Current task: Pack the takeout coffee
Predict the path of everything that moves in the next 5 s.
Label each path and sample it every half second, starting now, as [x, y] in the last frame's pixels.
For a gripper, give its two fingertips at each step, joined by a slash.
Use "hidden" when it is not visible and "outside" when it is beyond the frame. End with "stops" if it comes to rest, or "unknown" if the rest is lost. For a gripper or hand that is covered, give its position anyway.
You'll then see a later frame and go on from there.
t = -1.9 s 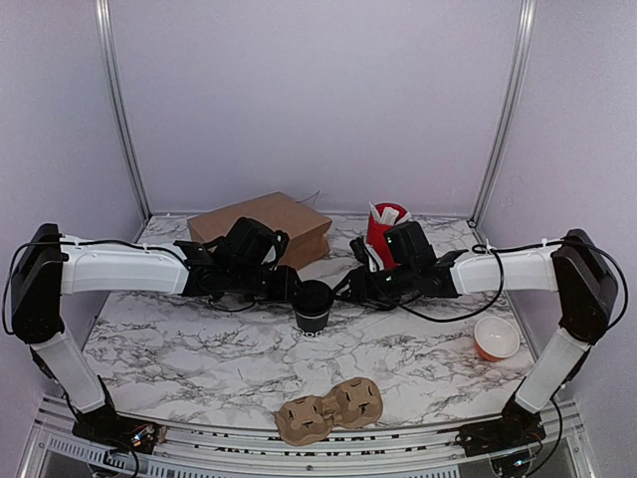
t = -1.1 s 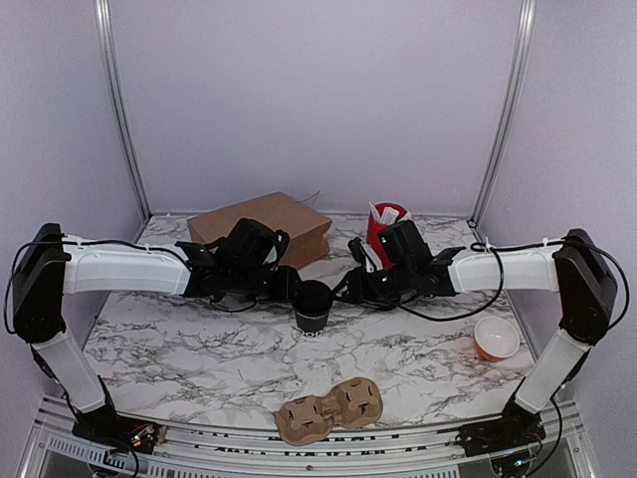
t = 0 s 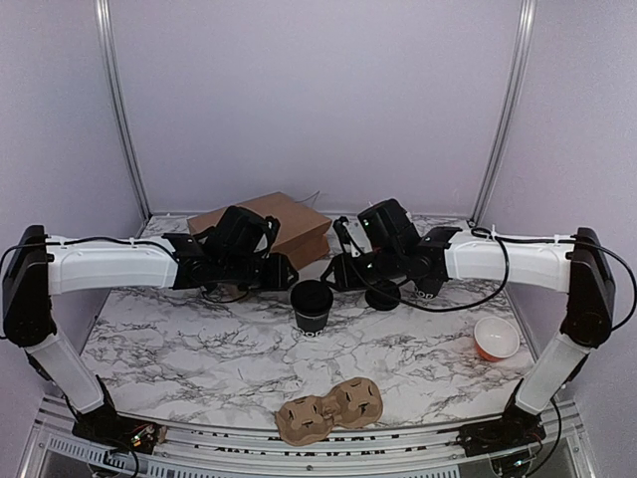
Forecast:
robot's left gripper: [282, 278]/[296, 277] [286, 285]/[297, 284] [284, 287]/[296, 286] [278, 286]/[288, 284] [282, 293]/[290, 292] [283, 295]/[290, 294] [283, 293]/[289, 293] [286, 288]/[294, 287] [286, 278]/[296, 278] [292, 305]/[303, 306] [292, 309]/[302, 310]
robot's right gripper: [322, 281]/[334, 280] [318, 291]/[328, 290] [316, 293]/[326, 291] [315, 293]/[325, 291] [315, 293]/[324, 292] [314, 294]/[324, 292] [314, 294]/[324, 292] [314, 289]/[327, 288] [317, 279]/[332, 277] [335, 269]/[345, 270] [331, 277]/[340, 278]

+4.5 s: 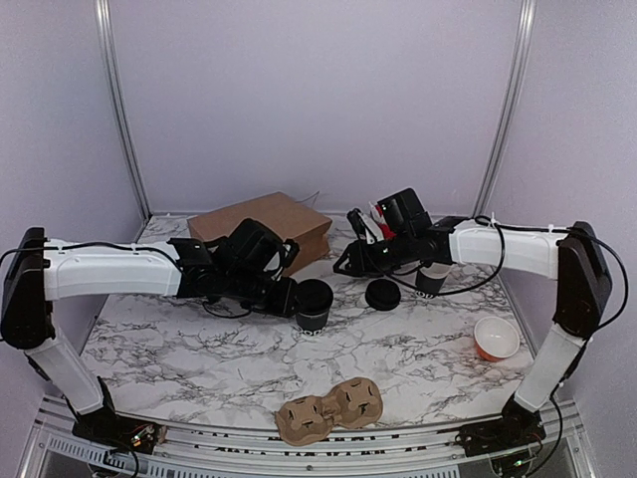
robot's left gripper: [292, 305]/[303, 306] [292, 309]/[302, 310] [291, 311]/[302, 312] [290, 311]/[301, 312] [284, 304]/[295, 304] [279, 299]/[290, 299] [277, 295]/[293, 295] [281, 282]/[306, 282] [284, 283]/[304, 284] stops
robot's right gripper: [335, 269]/[345, 270] [331, 277]/[340, 278] [329, 284]/[338, 285] [327, 287]/[336, 287] [328, 290]/[338, 291] [328, 293]/[338, 294] [333, 284]/[342, 286] [331, 277]/[341, 280] [327, 279]/[336, 281] [323, 274]/[332, 276] [323, 275]/[331, 276]

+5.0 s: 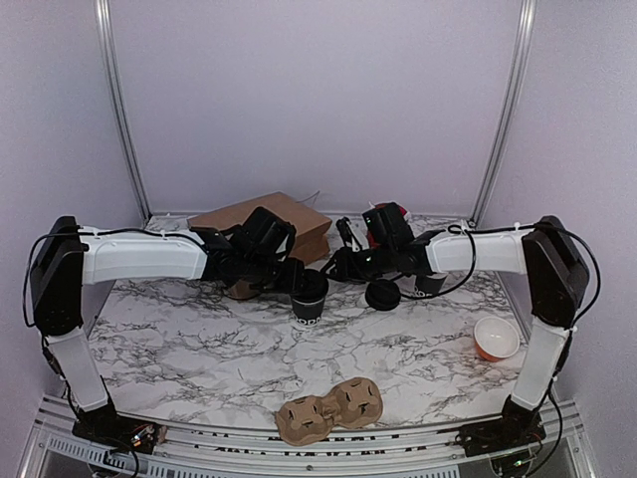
robot's right gripper: [323, 275]/[331, 277] [321, 278]/[328, 278] [326, 288]/[334, 289] [327, 295]/[335, 296] [336, 283]/[343, 284] [330, 287]/[336, 288] [329, 283]/[335, 284] [325, 281]/[331, 282] [325, 281]/[325, 281] stops

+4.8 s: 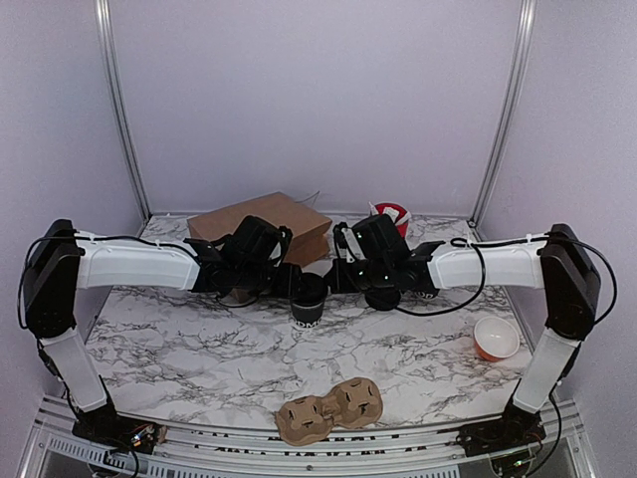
robot's left gripper: [287, 287]/[306, 288] [288, 287]/[306, 287] [285, 285]/[305, 287] [277, 273]/[298, 272] [269, 295]/[284, 289] [279, 291]/[290, 285] [280, 293]/[289, 288] [282, 296]/[289, 292] [286, 297]/[290, 295] [290, 291]/[290, 291] [289, 289]/[291, 288]
robot's right gripper: [325, 285]/[326, 285] [326, 286]/[328, 286] [329, 286]/[333, 286] [322, 279]/[332, 279] [317, 274]/[326, 273] [317, 278]/[327, 277] [317, 280]/[325, 279] [317, 280]/[325, 279] [315, 282]/[322, 281] [318, 284]/[324, 283] [319, 285]/[325, 285]

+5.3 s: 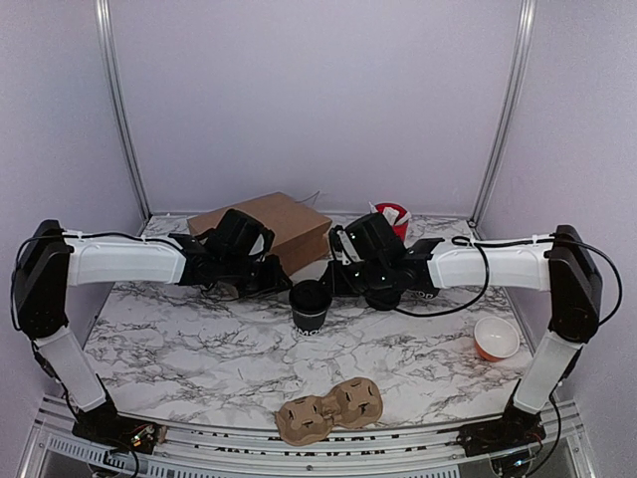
robot's left gripper: [286, 288]/[291, 286] [280, 285]/[287, 282] [275, 299]/[282, 296] [280, 297]/[286, 295] [284, 303]/[290, 301] [287, 300]/[289, 299] [289, 297]/[290, 297] [287, 301]/[291, 300] [288, 304]/[292, 303] [292, 305]/[292, 305] [295, 309]/[296, 309]

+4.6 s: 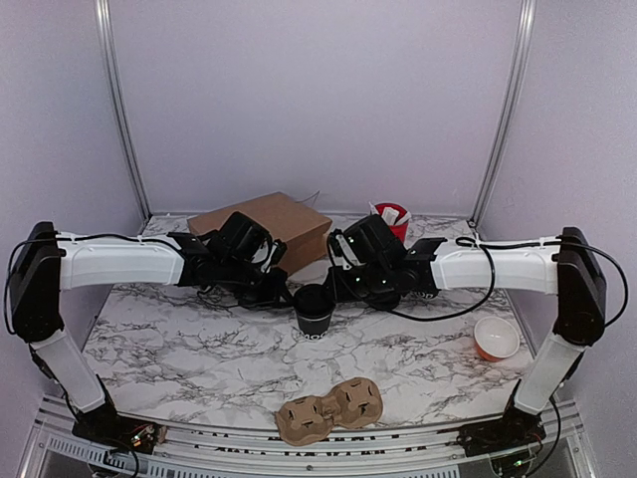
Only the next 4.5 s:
robot's left gripper: [293, 306]/[293, 306] [295, 308]/[296, 308] [294, 306]/[297, 306] [296, 302]/[299, 302] [297, 305]/[301, 305] [297, 309]/[301, 309] [299, 309]/[303, 308] [300, 310]/[303, 310] stops

